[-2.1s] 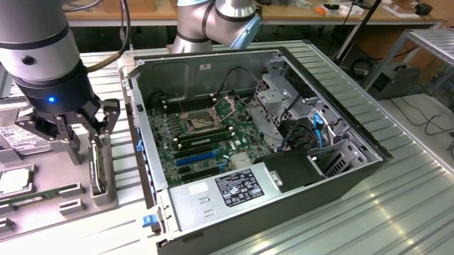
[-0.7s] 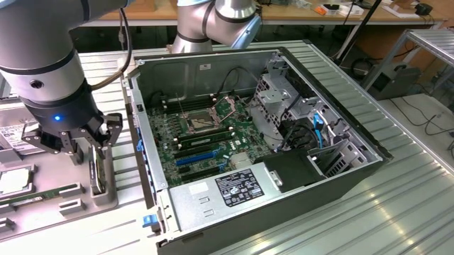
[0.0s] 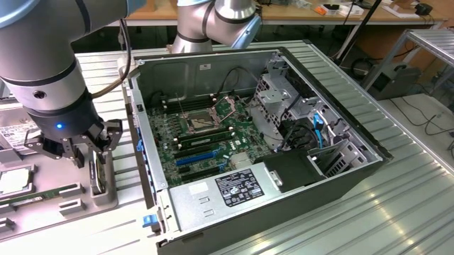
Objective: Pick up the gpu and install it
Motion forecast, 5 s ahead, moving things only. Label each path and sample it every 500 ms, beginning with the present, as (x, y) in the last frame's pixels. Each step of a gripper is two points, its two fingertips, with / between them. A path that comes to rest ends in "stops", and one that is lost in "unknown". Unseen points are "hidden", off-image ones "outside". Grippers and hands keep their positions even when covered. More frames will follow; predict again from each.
gripper: (102, 160)/(83, 163) (103, 163)/(84, 166) (104, 164)/(85, 167) (104, 165)/(86, 168) (104, 165)/(86, 168) (104, 165)/(86, 168) (102, 166)/(88, 168) stops

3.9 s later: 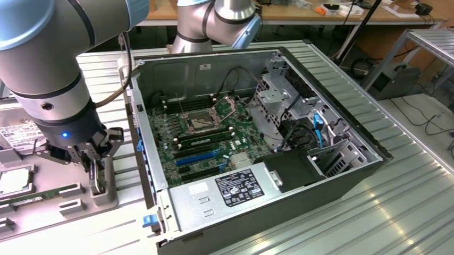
graphics card: (97, 169) (97, 168) (97, 168) (97, 168) (96, 168) (96, 167) (95, 165) (94, 164) (93, 163) stops
gripper: (100, 166)/(90, 168) (100, 166)/(90, 168) (100, 166)/(90, 168) (100, 166)/(90, 168) (100, 165)/(90, 167) (99, 164)/(89, 165) (98, 162)/(88, 163) (98, 161)/(88, 162) stops

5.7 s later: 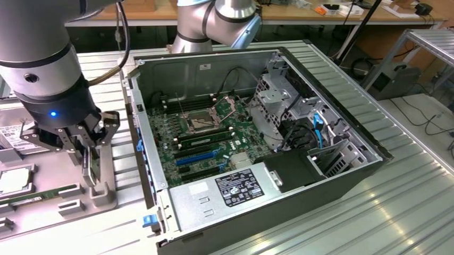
graphics card: (91, 159) (89, 156) (88, 154) (87, 151) (85, 149) (84, 147) (83, 144) (82, 142) (80, 138) (78, 135) (77, 131)
gripper: (94, 153)/(84, 155) (93, 150)/(82, 152) (92, 146)/(80, 148) (91, 145)/(80, 147) (91, 145)/(79, 146) (90, 142)/(78, 143) (88, 139)/(77, 141) (87, 134)/(74, 136) (85, 130)/(72, 131) (83, 126)/(70, 127) (81, 122)/(68, 123)

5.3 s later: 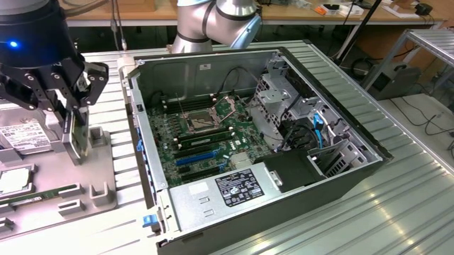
graphics card: (75, 129) (72, 121) (68, 112) (64, 104) (63, 101) (62, 98) (66, 98) (71, 97) (75, 96) (79, 95) (85, 94)
gripper: (80, 120)/(67, 121) (77, 112)/(64, 114) (74, 105)/(60, 107) (68, 91)/(54, 92) (67, 88)/(52, 89) (68, 88)/(53, 89) (73, 88)/(58, 88) (78, 87)/(63, 88) (82, 87)/(67, 88) (86, 86)/(71, 87) (91, 86)/(76, 86)

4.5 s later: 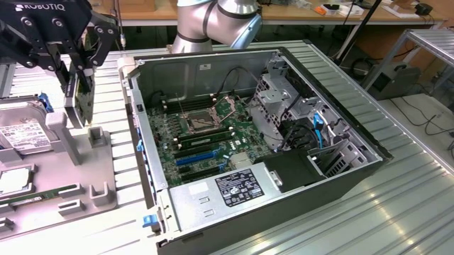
graphics card: (79, 95) (85, 94) (90, 93) (94, 93) (98, 92) (101, 91) (104, 91) (108, 91) (112, 90) (116, 89) (120, 89)
gripper: (86, 86)/(71, 87) (91, 86)/(76, 86) (96, 85)/(82, 86) (100, 85)/(86, 85) (103, 84)/(90, 85) (107, 84)/(93, 85) (110, 83)/(97, 84) (113, 83)/(100, 84) (117, 83)/(104, 83) (121, 82)/(108, 83) (126, 82)/(113, 82)

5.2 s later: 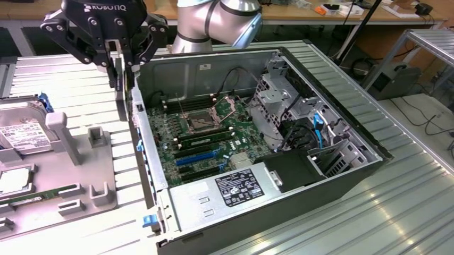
graphics card: (124, 89) (129, 88) (134, 87) (139, 86) (143, 85) (148, 85) (154, 84) (160, 83) (166, 82) (170, 81) (176, 80)
gripper: (129, 81)/(116, 82) (134, 81)/(121, 81) (139, 80)/(127, 81) (145, 79)/(133, 80) (149, 79)/(136, 80) (153, 79)/(140, 79) (160, 78)/(148, 78) (165, 77)/(153, 78) (170, 77)/(159, 77) (174, 76)/(163, 77) (181, 75)/(169, 76)

